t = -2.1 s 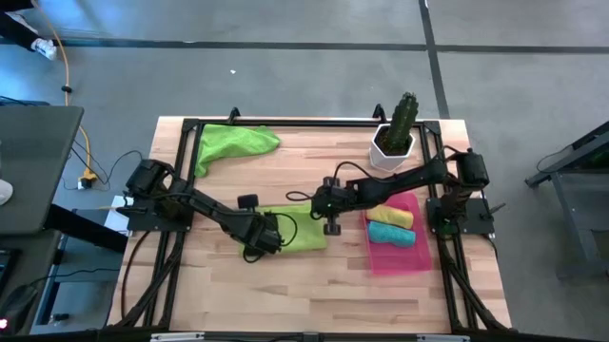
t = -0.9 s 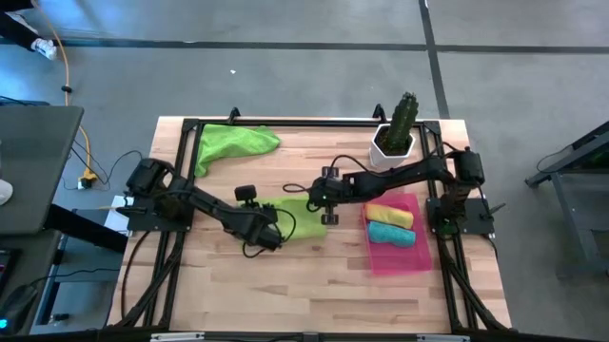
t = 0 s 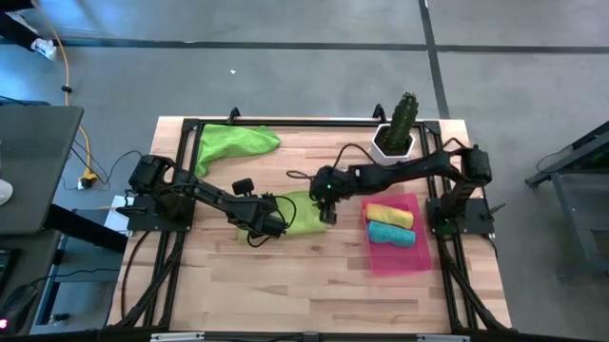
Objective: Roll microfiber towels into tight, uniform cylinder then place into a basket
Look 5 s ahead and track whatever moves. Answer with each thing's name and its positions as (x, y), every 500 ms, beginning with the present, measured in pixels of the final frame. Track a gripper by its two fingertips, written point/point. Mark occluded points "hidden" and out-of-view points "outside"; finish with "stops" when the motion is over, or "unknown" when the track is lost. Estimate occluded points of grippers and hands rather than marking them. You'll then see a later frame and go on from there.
lime green folded towel: (283, 216) (282, 216) (281, 216) (284, 210) (287, 204) (290, 199) (289, 199) (308, 222) stops
robot's left gripper: (254, 201)/(254, 201) (254, 201)/(254, 202) (251, 204)/(252, 205) (231, 193)/(235, 201) (266, 223)/(269, 230) (283, 216)/(285, 224) (258, 202)/(261, 209) (288, 241)/(290, 248) (297, 238)/(296, 246) (296, 230)/(296, 238) (294, 238)/(295, 246)
robot's right gripper: (313, 204)/(314, 196) (312, 210)/(313, 203) (311, 213)/(312, 206) (312, 212)/(313, 205) (317, 183)/(318, 176) (311, 202)/(315, 196) (309, 204)/(314, 199) (312, 185)/(316, 179) (314, 212)/(316, 204) (318, 225)/(321, 219) (326, 217)/(329, 210)

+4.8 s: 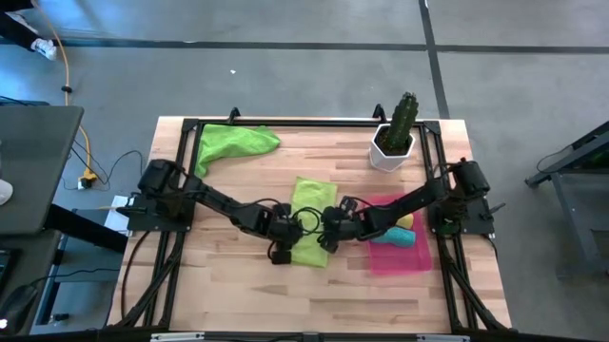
lime green folded towel: (311, 221) (311, 222) (310, 223) (309, 224) (309, 225) (309, 226) (307, 226) (304, 226) (304, 226) (303, 227) (296, 228)
robot's left gripper: (294, 235)/(293, 243) (298, 246)/(300, 254) (295, 241)/(295, 249) (300, 253)/(296, 261) (305, 262)/(301, 270) (303, 265)/(301, 270) (295, 268)/(295, 268) (286, 268)/(286, 269) (285, 268)/(285, 269) (283, 271)/(283, 271) (278, 273)/(278, 273)
robot's right gripper: (322, 224)/(326, 217) (327, 205)/(330, 198) (343, 215)/(342, 208) (351, 239)/(346, 233) (348, 250)/(343, 244) (347, 250)/(342, 244) (333, 255)/(327, 249) (343, 256)/(336, 252) (335, 261)/(329, 256) (331, 260)/(328, 257) (324, 254)/(324, 254)

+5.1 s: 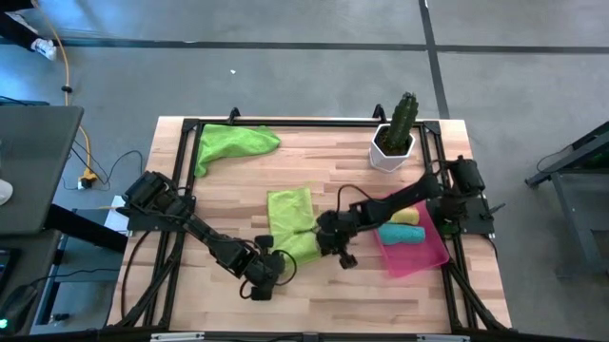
lime green folded towel: (294, 228) (290, 230) (286, 224) (282, 212) (280, 206) stops
robot's left gripper: (276, 271)/(276, 271) (278, 270)/(278, 271) (269, 264)/(269, 264) (269, 251)/(269, 251) (262, 241)/(262, 242) (263, 240)/(263, 240) (263, 240)/(263, 240) (263, 239)/(264, 239) (268, 239)/(269, 240) (278, 244)/(278, 253) (271, 240)/(270, 249)
robot's right gripper: (322, 255)/(322, 255) (319, 259)/(319, 259) (315, 252)/(315, 252) (311, 231)/(311, 231) (309, 234)/(310, 229) (306, 251)/(304, 244) (299, 236)/(298, 230) (300, 235)/(298, 226) stops

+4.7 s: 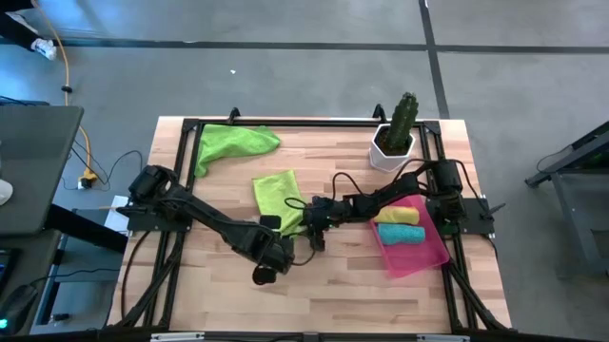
lime green folded towel: (280, 204) (280, 204) (280, 204) (280, 206) (282, 209) (284, 214) (287, 220) (286, 225) (288, 224) stops
robot's left gripper: (277, 245)/(276, 254) (267, 241)/(267, 250) (286, 248)/(284, 257) (269, 229)/(268, 237) (270, 238)/(269, 247) (273, 247)/(273, 251) (275, 254)/(275, 254) (273, 260)/(273, 260) (274, 257)/(273, 261) (281, 256)/(279, 266) (284, 249)/(284, 259)
robot's right gripper: (301, 234)/(301, 226) (301, 234)/(302, 226) (301, 235)/(302, 227) (301, 235)/(302, 227) (302, 238)/(302, 229) (311, 249)/(307, 240) (308, 252)/(305, 243) (307, 254)/(305, 249) (309, 259)/(308, 258) (307, 247)/(307, 247) (309, 241)/(309, 241)

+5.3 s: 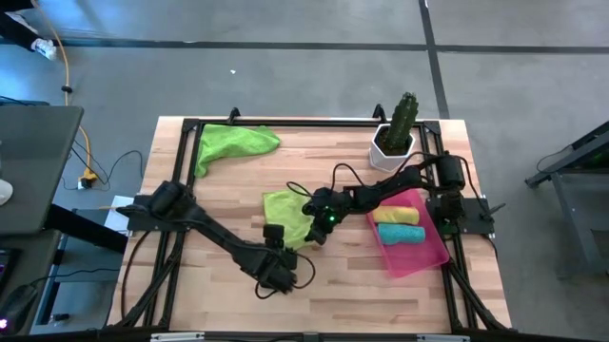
lime green folded towel: (289, 220) (293, 216) (292, 226) (291, 230) (290, 231) (289, 232) (288, 233) (302, 229) (304, 226) (304, 225) (303, 231)
robot's left gripper: (282, 245)/(281, 254) (278, 235)/(278, 244) (276, 260)/(275, 265) (278, 259)/(278, 262) (277, 260)/(277, 263) (277, 262)/(277, 265) (279, 260)/(279, 265) (273, 238)/(273, 247) (281, 249)/(279, 258) (287, 237)/(285, 248) (280, 261)/(280, 262)
robot's right gripper: (309, 241)/(309, 241) (310, 241)/(310, 241) (315, 241)/(314, 236) (318, 254)/(315, 247) (311, 265)/(307, 253) (310, 257)/(308, 248) (312, 255)/(312, 255) (315, 256)/(315, 256) (318, 252)/(318, 252) stops

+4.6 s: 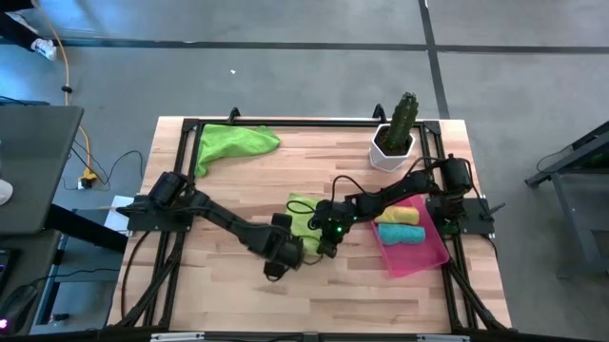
lime green folded towel: (304, 225) (302, 232) (300, 239) (299, 241) (299, 241) (299, 242) (299, 242) (299, 242) (297, 248) (301, 243) (302, 239)
robot's left gripper: (285, 240)/(283, 251) (280, 261)/(280, 262) (282, 268)/(282, 268) (283, 270)/(283, 270) (285, 269)/(285, 270) (284, 270)/(284, 270) (284, 270)/(284, 270) (285, 273)/(285, 274) (280, 276)/(280, 278) (280, 260)/(279, 266) (287, 253)/(285, 261)
robot's right gripper: (319, 254)/(319, 253) (322, 251)/(321, 246) (325, 263)/(322, 257) (318, 268)/(315, 262) (316, 265)/(313, 259) (311, 261)/(309, 254) (314, 264)/(310, 254) (317, 262)/(313, 252) stops

